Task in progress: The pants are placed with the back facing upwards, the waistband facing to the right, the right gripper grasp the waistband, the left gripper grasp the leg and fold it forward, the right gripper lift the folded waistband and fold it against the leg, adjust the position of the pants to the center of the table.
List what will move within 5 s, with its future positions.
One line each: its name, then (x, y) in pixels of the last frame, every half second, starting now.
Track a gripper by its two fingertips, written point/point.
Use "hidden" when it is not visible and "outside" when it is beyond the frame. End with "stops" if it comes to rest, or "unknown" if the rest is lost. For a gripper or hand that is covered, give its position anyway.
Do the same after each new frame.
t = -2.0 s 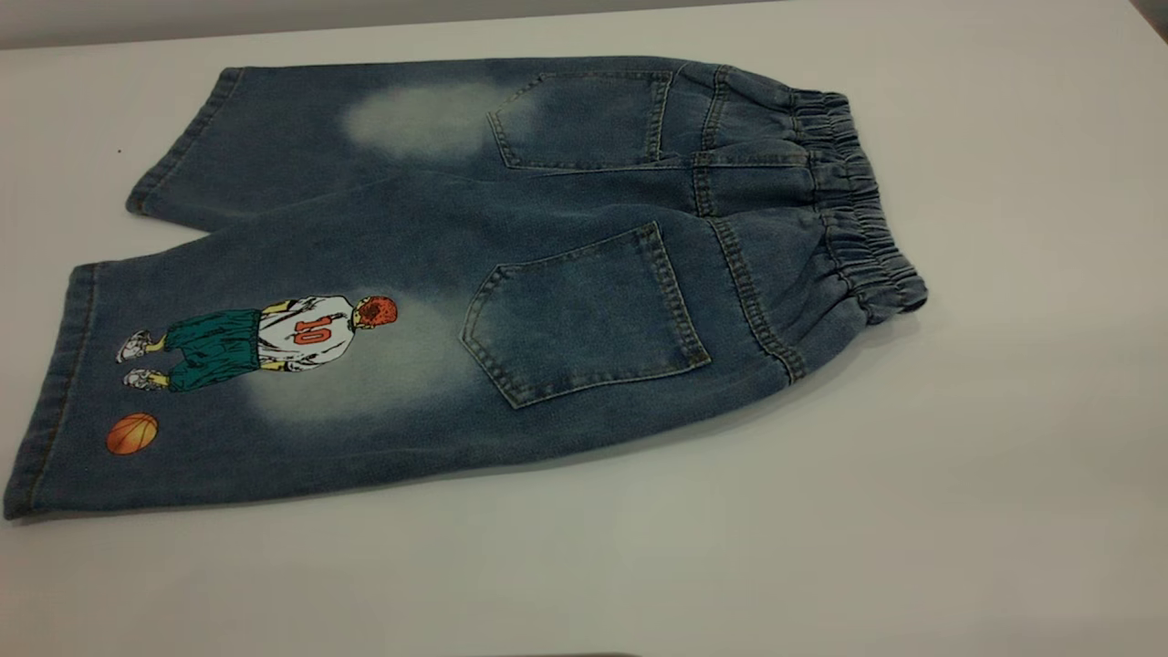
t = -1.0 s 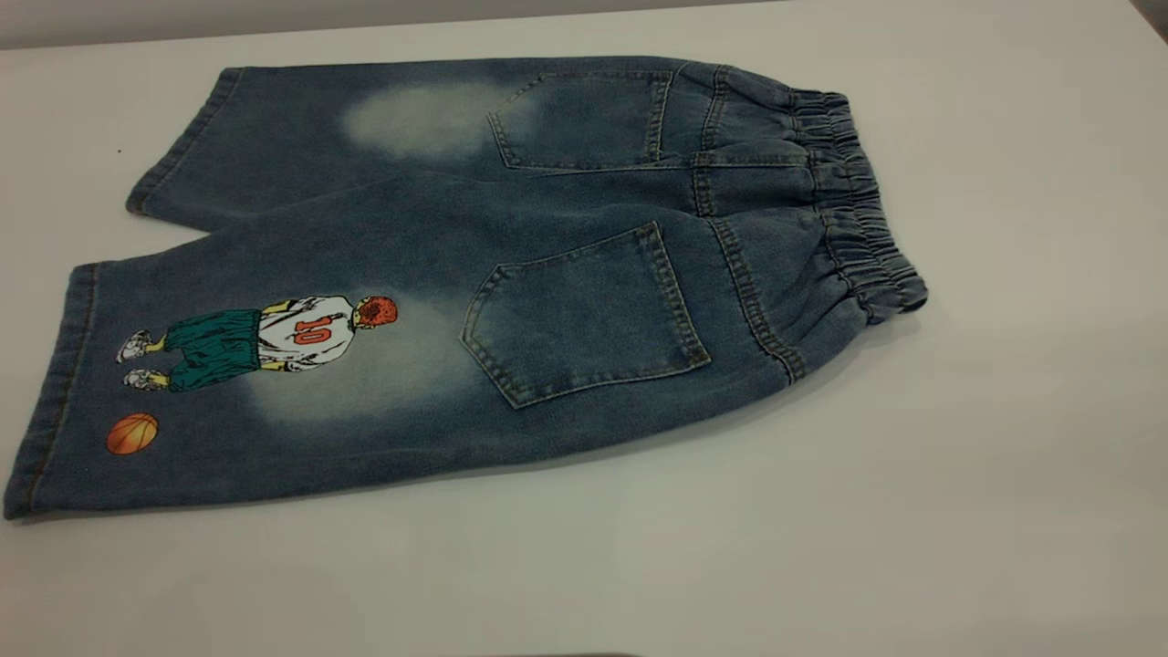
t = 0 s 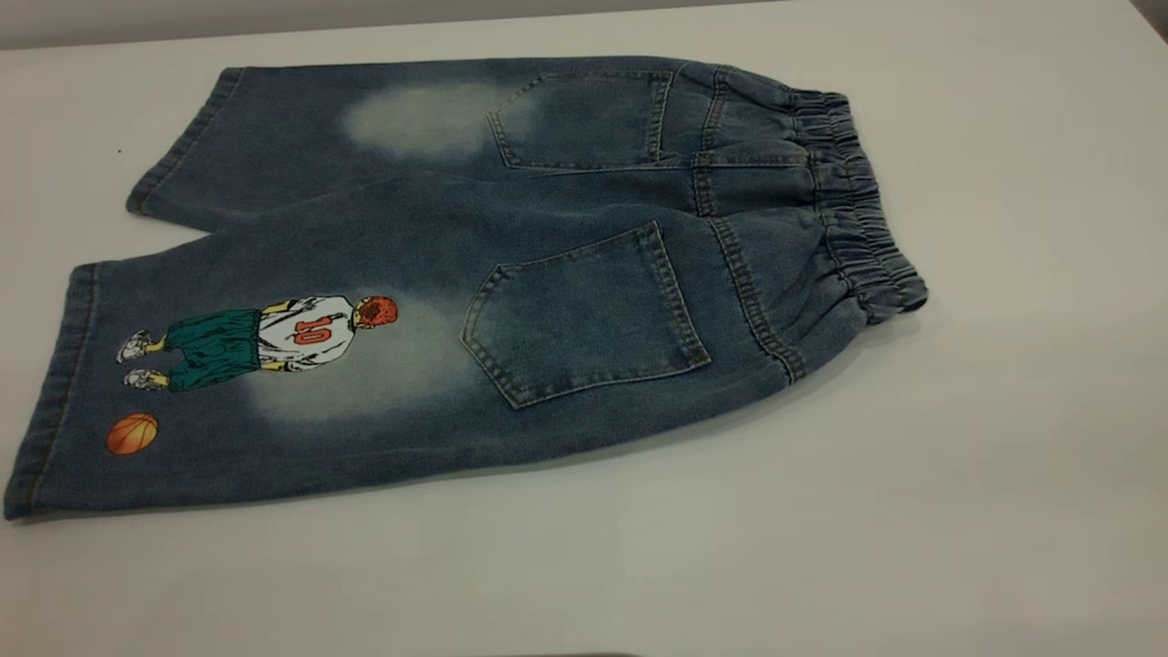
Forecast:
robot's left gripper: outside outside outside outside outside outside outside outside outside outside outside/(50, 459)
robot's right gripper: outside outside outside (955, 150)/(1024, 214) (890, 265)/(947, 322) (862, 257)/(914, 310) (844, 264)/(890, 316) (869, 300)/(880, 311) (873, 285)/(876, 288) stops

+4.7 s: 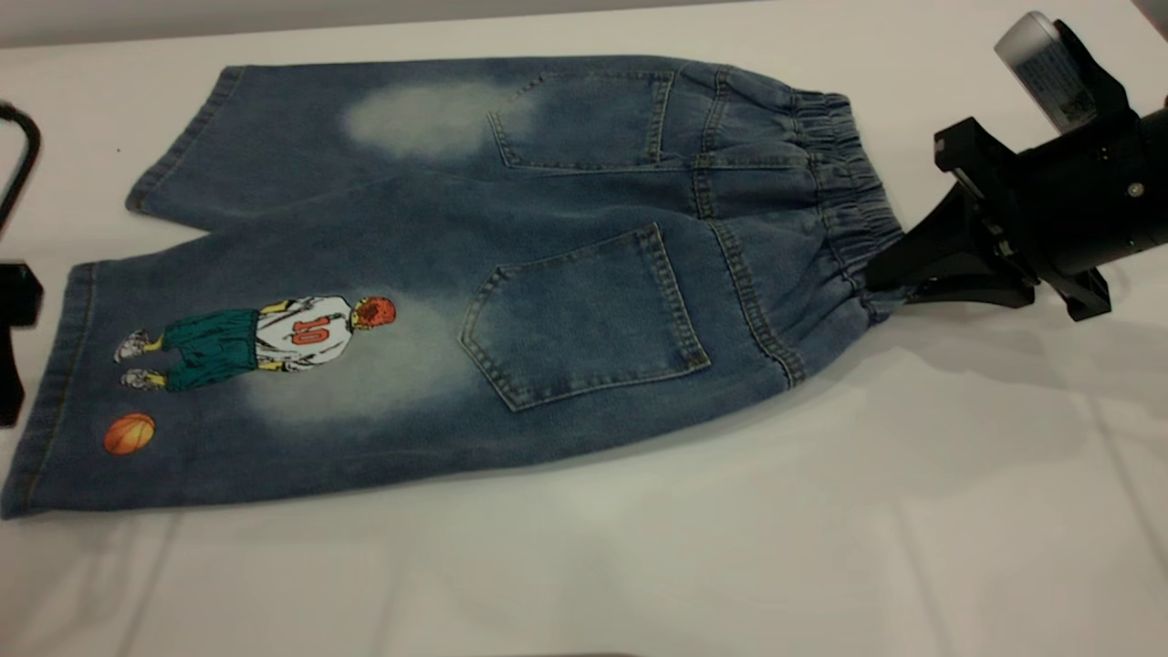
blue denim pants: (462, 274) (462, 274) (462, 269) (464, 256) (470, 237) (482, 201) (479, 177) (498, 168) (511, 157) (515, 152) (519, 150)
robot's left gripper: outside/(5, 418) outside/(82, 483) (16, 515)/(102, 509) (75, 488)/(84, 487) outside/(1, 373) outside (41, 102)/(51, 103) (151, 58)/(159, 59) (219, 73)/(226, 74) (228, 51)/(236, 52) (249, 44)/(256, 44)
robot's right gripper: (868, 285)/(871, 288) (868, 286)/(871, 289) (868, 286)/(871, 289) (866, 286)/(870, 290) (877, 213)/(881, 216) (909, 157)/(913, 160) (893, 107)/(897, 110) (858, 89)/(861, 93) (862, 71)/(868, 77) (849, 31)/(904, 87) outside/(941, 49)

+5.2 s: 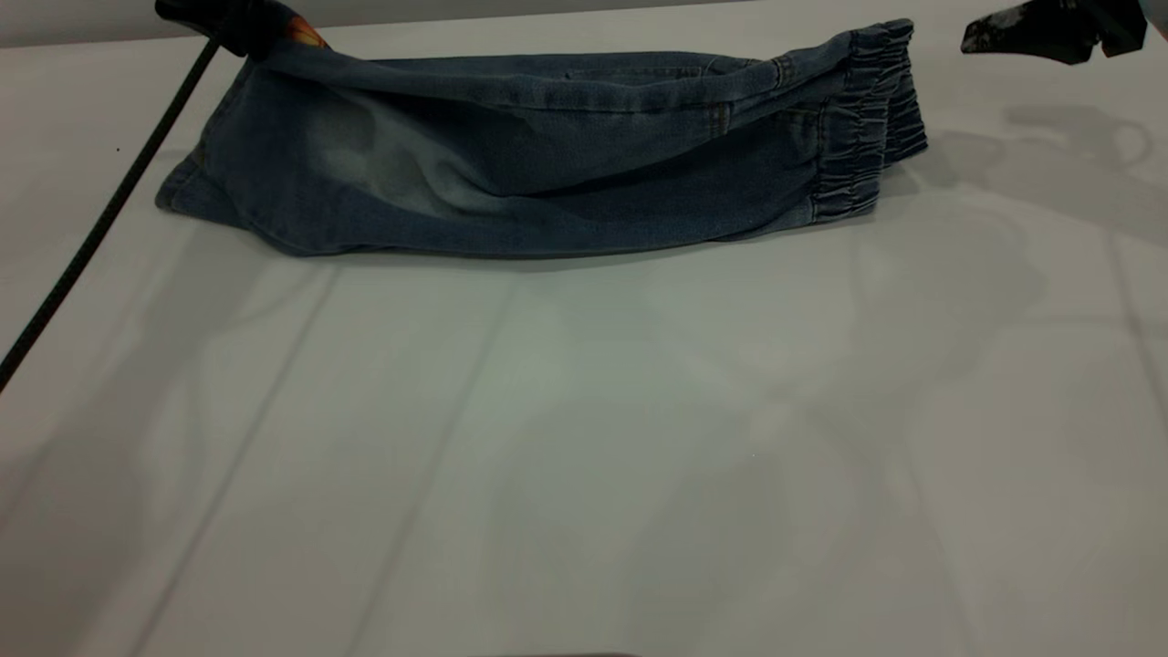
blue denim pants: (520, 150) (521, 148) (521, 147) (522, 146) (522, 149) (522, 150) (510, 147) (498, 143) (489, 137) (572, 125) (593, 119)
robot's left gripper: (260, 41)/(267, 42) (262, 32)/(268, 33) (262, 33)/(269, 34) (259, 13)/(271, 14) (212, 1)/(281, 14) outside/(266, 17) outside/(319, 18) (294, 13)/(368, 29) (376, 89)/(447, 101) (507, 120)/(573, 135) (545, 159)/(611, 171)
robot's right gripper: outside/(941, 36) (891, 97)/(934, 146) (743, 71)/(798, 105) outside/(810, 37) (812, 16)/(852, 70) (853, 132)/(900, 186) (822, 147)/(858, 202) (800, 152)/(813, 171) (824, 115)/(827, 120) (915, 11)/(919, 17) outside

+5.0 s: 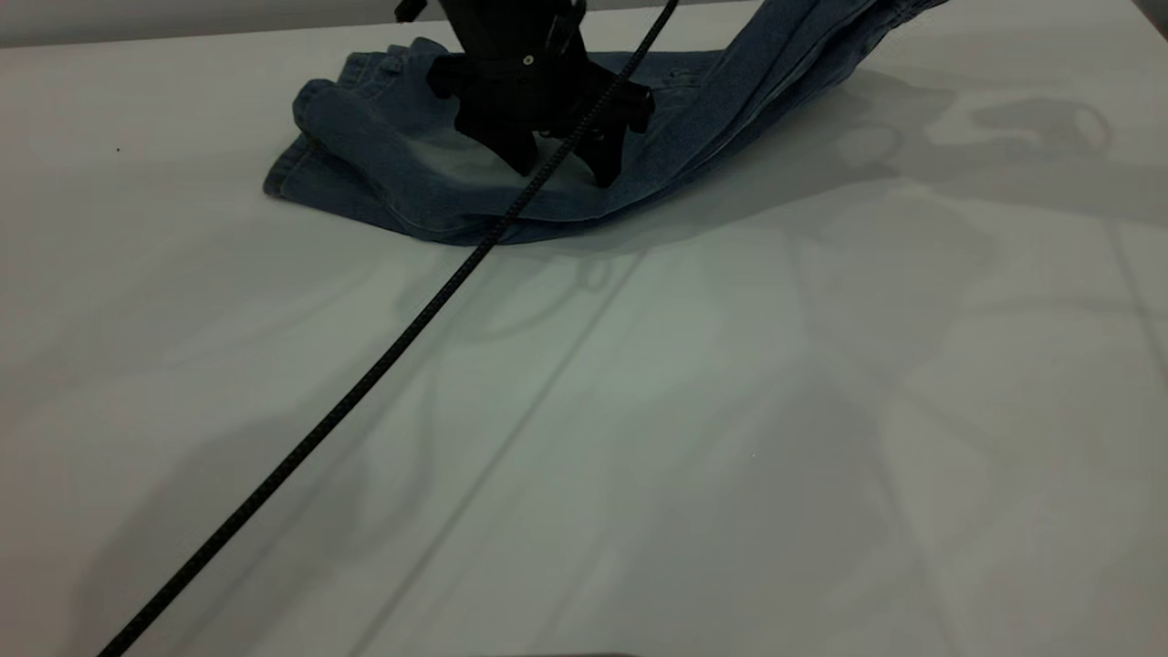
blue denim pants: (593, 119) (589, 119) (566, 123) (543, 127) (517, 135) (493, 141) (483, 141) stops
robot's left gripper: (545, 159)/(611, 171) (389, 55)/(456, 67) (342, 127)/(406, 138) (337, 115)/(402, 127) outside outside outside outside (653, 20)/(716, 40) (489, 21)/(541, 65) (514, 47)/(568, 78)
robot's right gripper: outside outside outside outside outside (451, 35)/(461, 40) (417, 37)/(482, 82) (684, 61)/(736, 101) (804, 33)/(852, 80) (808, 41)/(856, 88) (807, 42)/(855, 89)

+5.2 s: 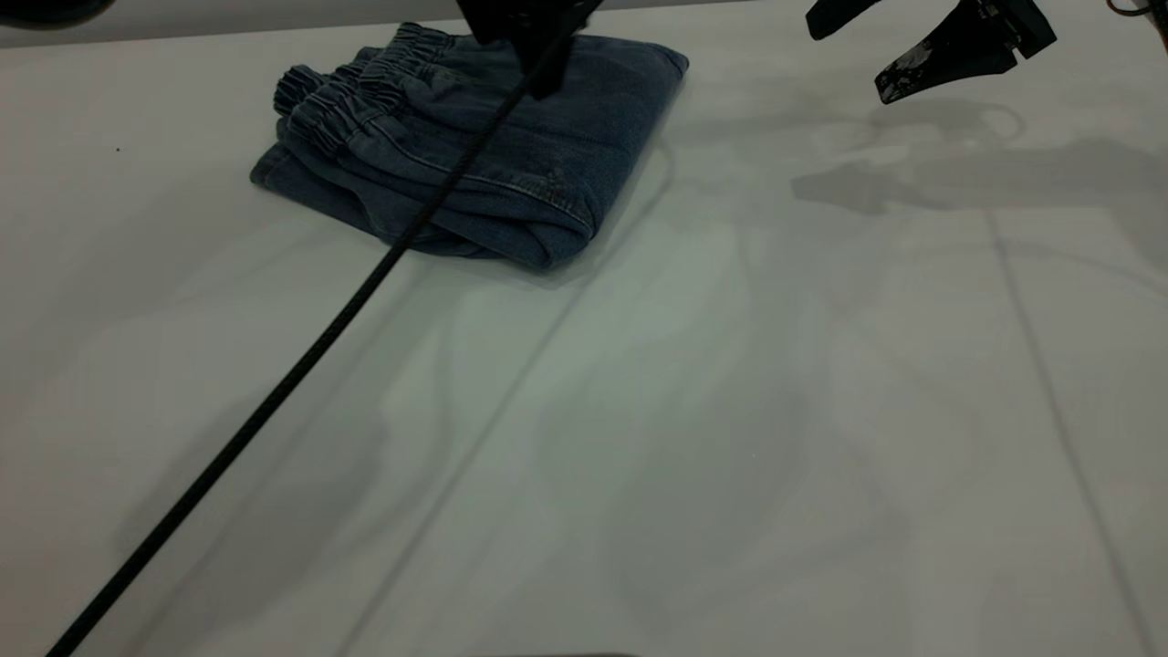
blue denim pants: (478, 146) (478, 146) (537, 168) (590, 179) (600, 181) stops
robot's left gripper: (505, 38)/(549, 79) (481, 126)/(500, 162) (558, 154)/(593, 179) (632, 141)/(679, 157) outside outside outside outside outside outside outside
robot's right gripper: (807, 43)/(854, 90) (807, 43)/(853, 92) (813, 41)/(860, 90) (882, 24)/(927, 75) outside outside outside outside outside outside outside

